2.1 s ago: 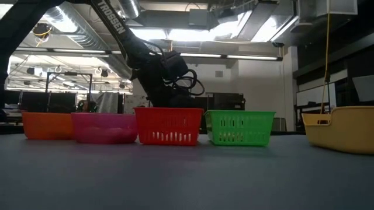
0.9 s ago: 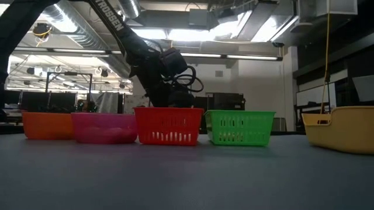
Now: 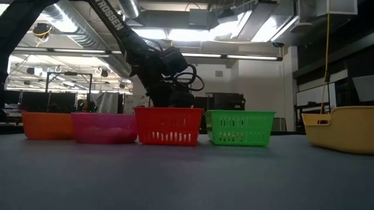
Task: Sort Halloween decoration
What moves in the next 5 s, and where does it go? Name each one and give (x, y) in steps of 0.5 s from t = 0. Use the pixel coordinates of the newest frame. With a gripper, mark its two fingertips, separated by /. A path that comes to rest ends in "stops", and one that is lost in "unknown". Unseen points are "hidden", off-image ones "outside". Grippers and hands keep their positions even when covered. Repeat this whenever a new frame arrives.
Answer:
robot's left gripper: (181, 131)/(184, 131) (185, 125)/(191, 126) (184, 131)/(189, 131) (182, 136)/(187, 137) (184, 137)/(186, 137) (183, 137)/(185, 138) (183, 129)/(184, 129) (195, 90)/(196, 89) (187, 94)/(189, 93) (177, 100)/(181, 97) (140, 106)/(145, 106)

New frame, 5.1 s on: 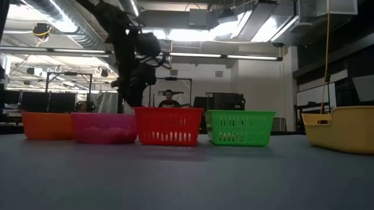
purple spiky Halloween decoration: hidden hidden hidden hidden hidden hidden hidden hidden hidden (201, 69) (236, 11)
robot's left gripper: (135, 108)/(140, 109) (119, 117)/(125, 118) (111, 129)/(117, 130) (108, 129)/(114, 130) (106, 133)/(112, 135) (108, 134)/(111, 135) (109, 135)/(111, 135) (117, 124)/(119, 123) (143, 115)/(144, 113) (207, 77)/(208, 74) (237, 12)/(239, 9)
robot's right gripper: outside outside outside outside outside outside outside outside outside outside outside/(286, 4)

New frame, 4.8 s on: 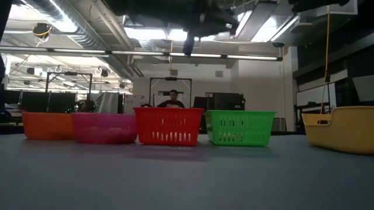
purple spiky Halloween decoration: (234, 27) (237, 4) hidden hidden hidden hidden hidden hidden (251, 27) (309, 80) (336, 96)
robot's left gripper: (234, 31)/(236, 27) outside outside outside outside outside outside outside outside (234, 5)/outside (234, 5)/outside
robot's right gripper: outside/(296, 1) outside outside outside outside outside outside outside (235, 12)/(237, 14) (301, 85)/(298, 84) (353, 102)/(348, 101)

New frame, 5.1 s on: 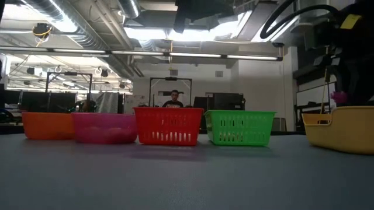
robot's left gripper: (234, 5)/outside (234, 5)/outside (234, 5)/outside (234, 5)/outside outside outside outside outside outside outside (103, 23)/(103, 23)
robot's right gripper: (353, 102)/(347, 101) (362, 102)/(347, 102) (365, 102)/(345, 101) (365, 102)/(345, 101) (334, 58)/(331, 59) outside outside outside outside (326, 0)/(326, 0) outside

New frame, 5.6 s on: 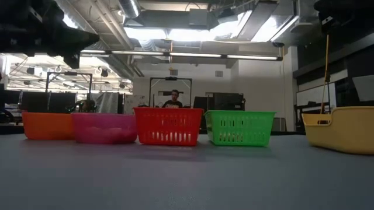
robot's left gripper: (98, 34)/(98, 34) (100, 52)/(100, 52) (99, 61)/(99, 61) (99, 61)/(99, 61) (98, 62)/(98, 62) (98, 62)/(98, 62) (99, 63)/(99, 63) (99, 62)/(99, 62) (99, 63)/(99, 63) (99, 62)/(99, 62) (97, 45)/(97, 45)
robot's right gripper: outside outside (312, 13)/(312, 13) (296, 39)/(296, 39) (296, 61)/(296, 61) (293, 73)/(293, 73) (294, 84)/(294, 84) (294, 69)/(294, 69) (297, 48)/(296, 48) stops

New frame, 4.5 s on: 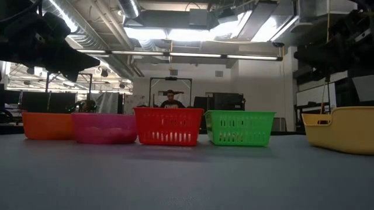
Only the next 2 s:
robot's left gripper: (99, 62)/(99, 62) (97, 45)/(97, 45) stops

